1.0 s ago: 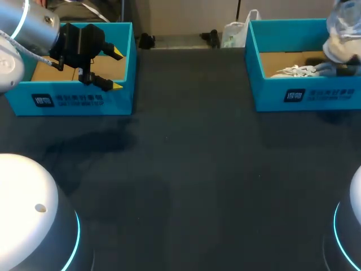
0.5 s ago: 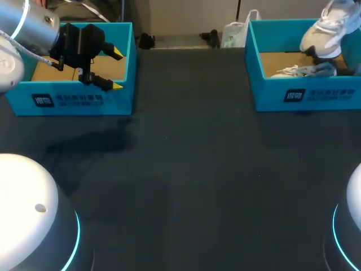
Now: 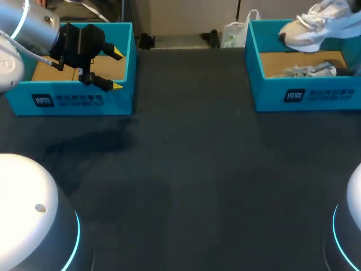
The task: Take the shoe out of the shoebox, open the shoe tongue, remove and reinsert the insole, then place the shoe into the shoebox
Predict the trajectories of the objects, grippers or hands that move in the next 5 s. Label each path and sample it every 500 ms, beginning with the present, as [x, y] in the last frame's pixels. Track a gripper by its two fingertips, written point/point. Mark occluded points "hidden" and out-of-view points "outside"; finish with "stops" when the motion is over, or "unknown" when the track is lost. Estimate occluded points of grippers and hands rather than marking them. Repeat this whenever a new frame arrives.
white sneaker: [324, 25] [321, 19] [319, 21] [318, 27] [314, 33] [311, 37] [309, 44] [305, 50] stops
robot's right gripper: outside outside outside outside [359, 28]/outside [355, 31]/[358, 30] [351, 38]/[355, 37] [346, 47]/[349, 46] [342, 53]/[346, 53] [340, 55]/[347, 53] [339, 51]/[350, 50]

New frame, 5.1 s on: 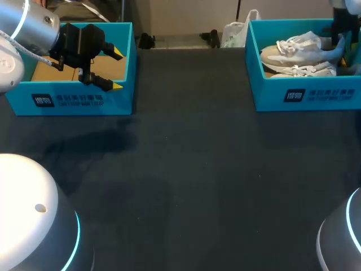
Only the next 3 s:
robot's left gripper: [121, 60]/[120, 87] [121, 60]/[120, 87] [121, 61]/[120, 87] [121, 59]/[120, 86] [120, 48]/[131, 69] [116, 44]/[137, 56] [105, 46]/[132, 51]
robot's right gripper: [339, 50]/[350, 49] [336, 42]/[352, 41] [333, 34]/[354, 33] [333, 28]/[357, 27] [332, 31]/[360, 28] [332, 32]/[360, 29] [329, 40]/[356, 37]

